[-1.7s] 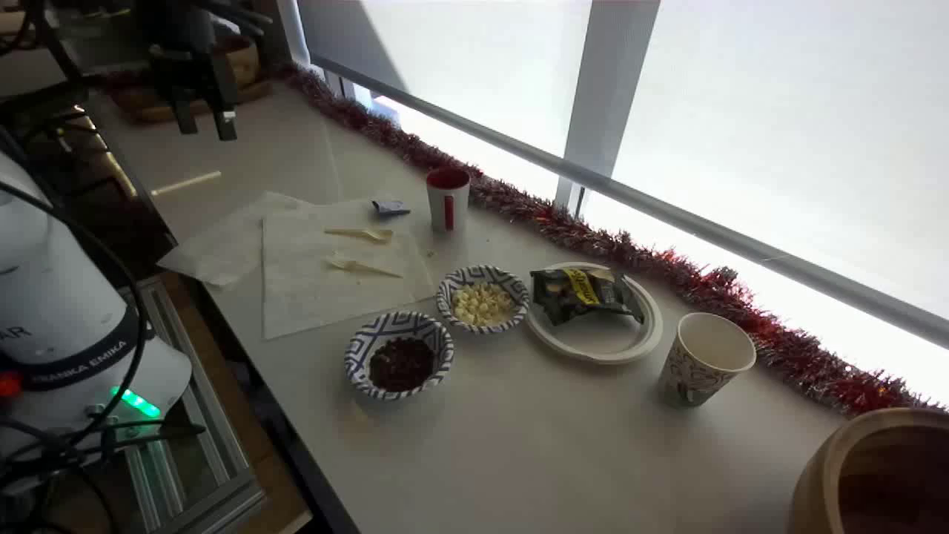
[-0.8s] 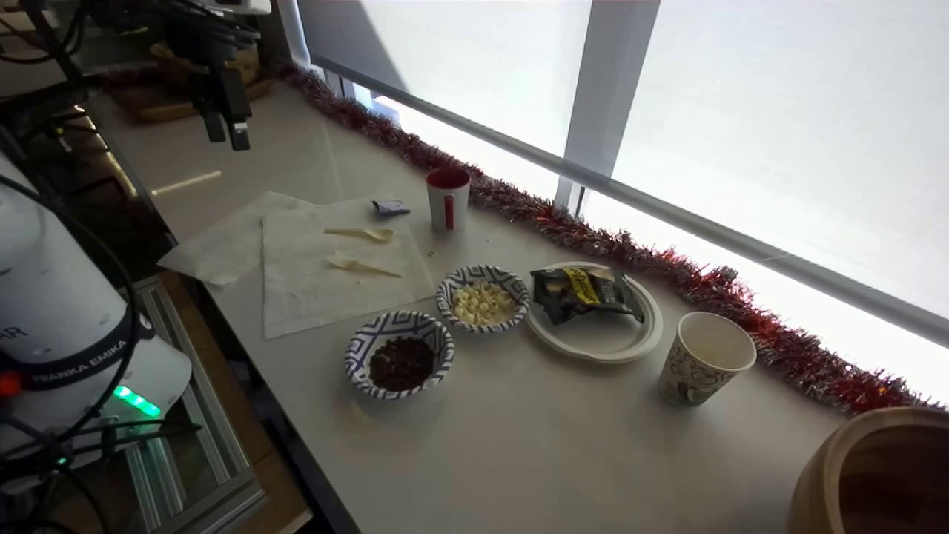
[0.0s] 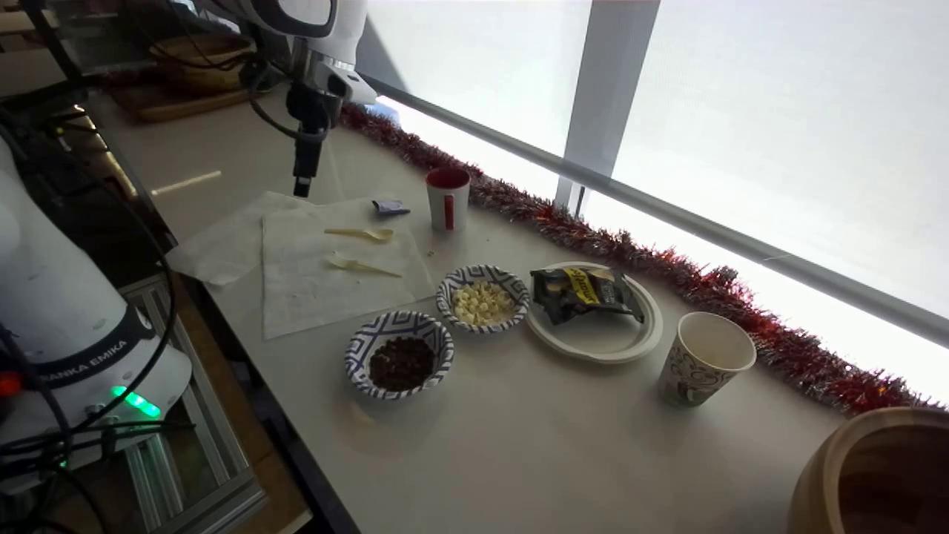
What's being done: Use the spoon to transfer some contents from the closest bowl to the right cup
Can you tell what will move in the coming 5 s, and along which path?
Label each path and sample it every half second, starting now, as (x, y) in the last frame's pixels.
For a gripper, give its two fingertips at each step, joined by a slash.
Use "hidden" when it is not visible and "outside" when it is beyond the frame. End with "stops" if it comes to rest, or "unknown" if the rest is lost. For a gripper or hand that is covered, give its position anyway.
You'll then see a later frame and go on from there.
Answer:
cream plastic spoon: (363, 234) (363, 234) (363, 234) (363, 234) (363, 234) (363, 234) (363, 234) (363, 234) (364, 234) (365, 220) (360, 204)
gripper: (302, 196)/(301, 179) (301, 197)/(312, 175) (301, 196)/(314, 173) (312, 199)/(326, 175) (329, 221)/(341, 196) (341, 234)/(351, 211) (348, 234)/(354, 219) (352, 234)/(356, 222) (357, 236)/(359, 229) (360, 227)/(361, 224) (362, 203)/(364, 199)

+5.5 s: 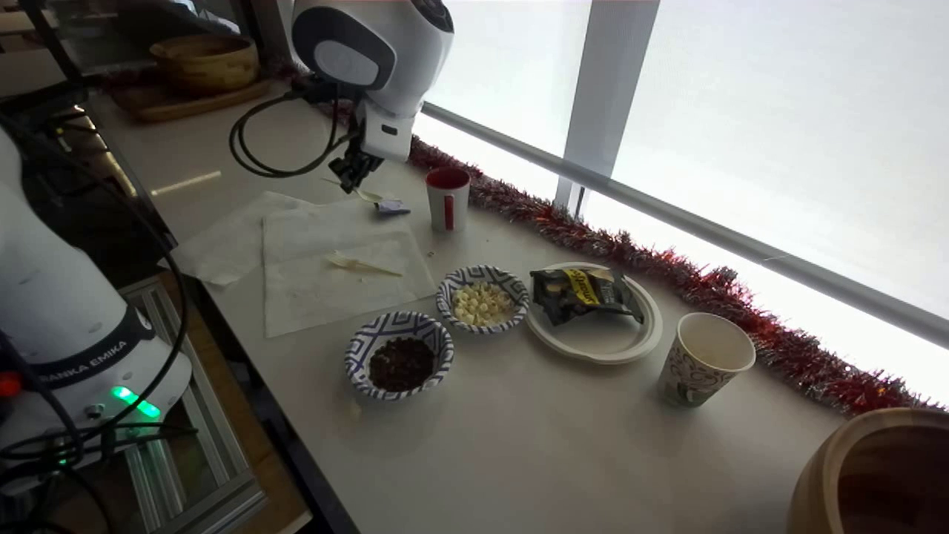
cream plastic spoon: (353, 190) (352, 187) (357, 191) (360, 197) (360, 208) (362, 227) (365, 240) stops
gripper: (347, 192)/(352, 189) (343, 182)/(349, 180) (348, 189)/(354, 188) (369, 209)/(375, 208) (356, 211)/(363, 210) (359, 230)/(367, 229) (344, 221)/(375, 215) (321, 202)/(363, 189) (334, 161)/(374, 144) (345, 160)/(383, 144) (321, 185)/(367, 170)

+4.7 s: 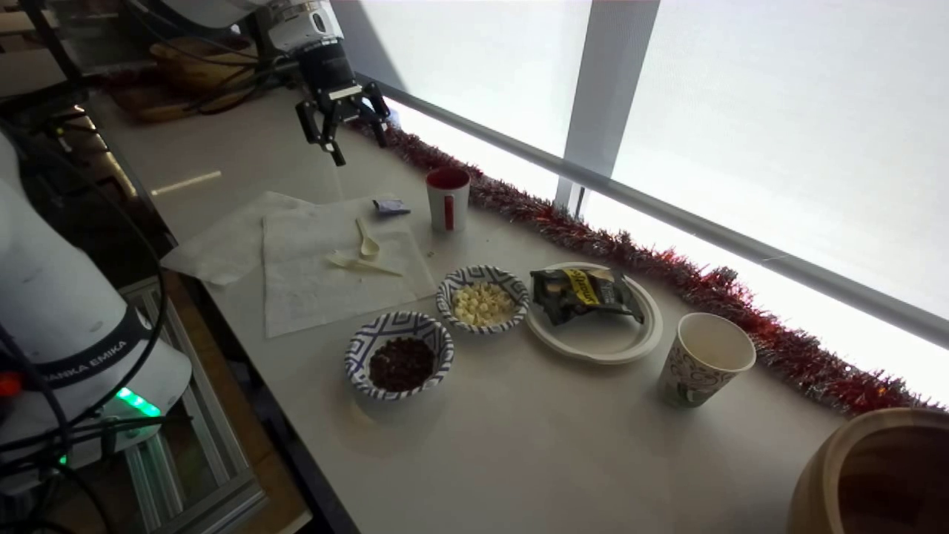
gripper: (345, 163)/(385, 146) (314, 197)/(361, 182) (326, 214)/(368, 196) (331, 217)/(374, 199) (335, 230)/(376, 214) (349, 235)/(374, 225) (355, 236)/(380, 227) (366, 232)/(376, 229) (368, 230)/(374, 227) (354, 230)/(360, 228) (355, 218)/(362, 216)

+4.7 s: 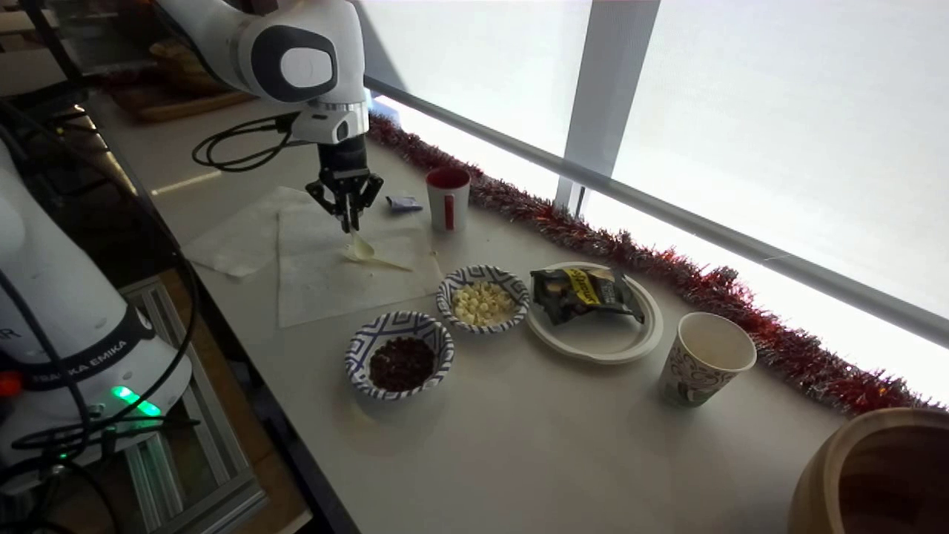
cream plastic spoon: (354, 236) (356, 232) (359, 229) (352, 248) (344, 270) (357, 297) (359, 297) (354, 312) (347, 319) (356, 324) (363, 326)
gripper: (349, 230)/(355, 229) (352, 217)/(359, 215) (349, 219)/(356, 217) (330, 227)/(337, 225) (332, 257)/(339, 254) (348, 289)/(355, 286) (351, 293)/(357, 290) (345, 306)/(351, 303) (337, 317)/(343, 312) (345, 319)/(349, 313) (351, 319)/(355, 313)

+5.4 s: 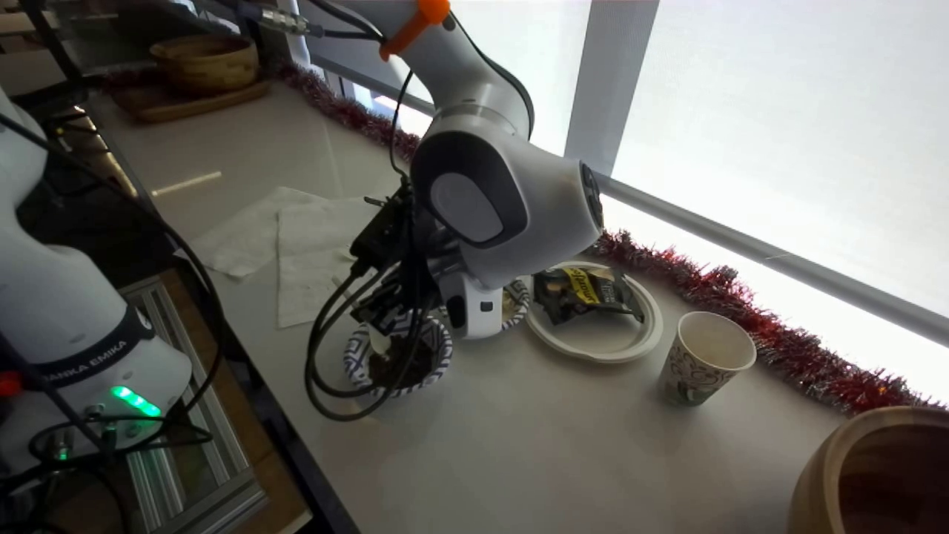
cream plastic spoon: (368, 326) (381, 330) (392, 330) (404, 330) (413, 336) (423, 343) (428, 351) (438, 359) (447, 372) stops
patterned paper bowl of dark pieces: (397, 353) (404, 355) (414, 357) (426, 360) (436, 367) (445, 378) (449, 389) (452, 393) stops
gripper: (356, 320)/(360, 314) (374, 323)/(378, 318) (385, 327)/(389, 322) (395, 329)/(400, 324) (404, 334)/(408, 328) (414, 342)/(418, 336) (418, 351)/(423, 346) (429, 357)/(434, 352) (438, 371)/(443, 365) (438, 378)/(443, 372) (437, 370)/(443, 364)

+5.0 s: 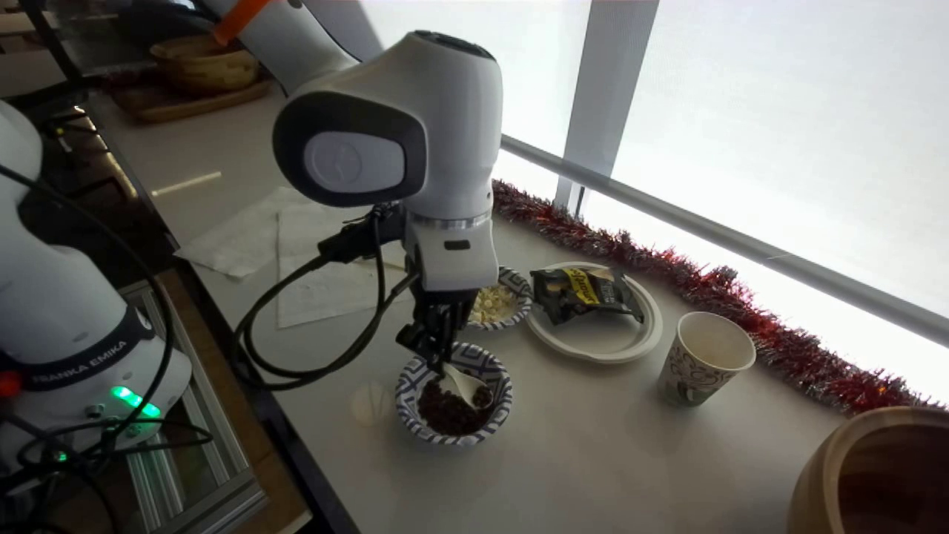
cream plastic spoon: (452, 372) (472, 346) (490, 321) (507, 297) (552, 285) (614, 296) (679, 316) (704, 324) (712, 325) stops
gripper: (437, 370)/(443, 364) (454, 347)/(458, 341) (488, 306)/(490, 300) (496, 301)/(497, 295) (532, 281)/(531, 275) (605, 302)/(602, 296) (665, 324)/(661, 317) (696, 330)/(689, 325) (704, 331)/(697, 327) (714, 328)/(705, 326) (713, 330)/(704, 330)

